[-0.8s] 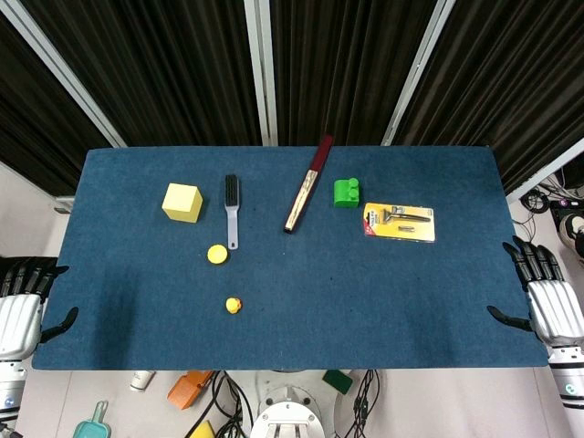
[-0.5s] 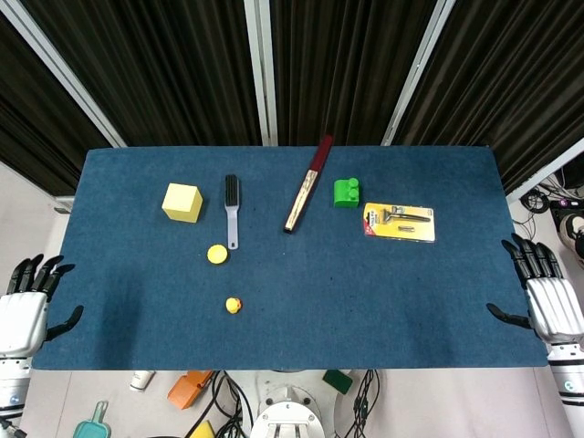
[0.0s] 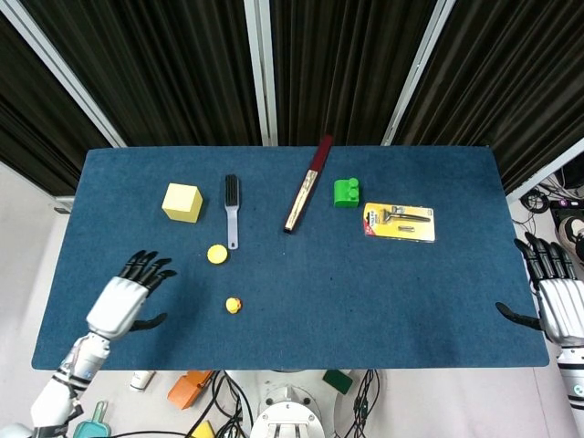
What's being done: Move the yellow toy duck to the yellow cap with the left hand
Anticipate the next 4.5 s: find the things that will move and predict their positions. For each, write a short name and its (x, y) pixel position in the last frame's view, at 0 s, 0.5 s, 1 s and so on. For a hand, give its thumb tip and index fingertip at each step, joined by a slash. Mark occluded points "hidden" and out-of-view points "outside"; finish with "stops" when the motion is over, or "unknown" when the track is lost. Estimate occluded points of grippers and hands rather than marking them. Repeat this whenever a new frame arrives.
yellow toy duck: (234, 306) (234, 306) (234, 306) (234, 305) (231, 287) (220, 252) stops
left robot hand: (166, 315)/(175, 273) (210, 317)/(224, 284) (228, 314)/(244, 290) (229, 311)/(241, 292) (226, 294)/(234, 276) (218, 260)/(222, 241) (215, 261)/(218, 243) (215, 262)/(219, 243) (198, 256)/(202, 226) (122, 278)/(117, 239)
right robot hand: (497, 304)/(515, 240) (498, 304)/(515, 241) (499, 306)/(518, 242) (499, 307)/(519, 243) (500, 308)/(520, 244) (501, 307)/(521, 243) (501, 307)/(522, 243) (501, 307)/(522, 244) (504, 307)/(525, 244) (504, 311)/(523, 248)

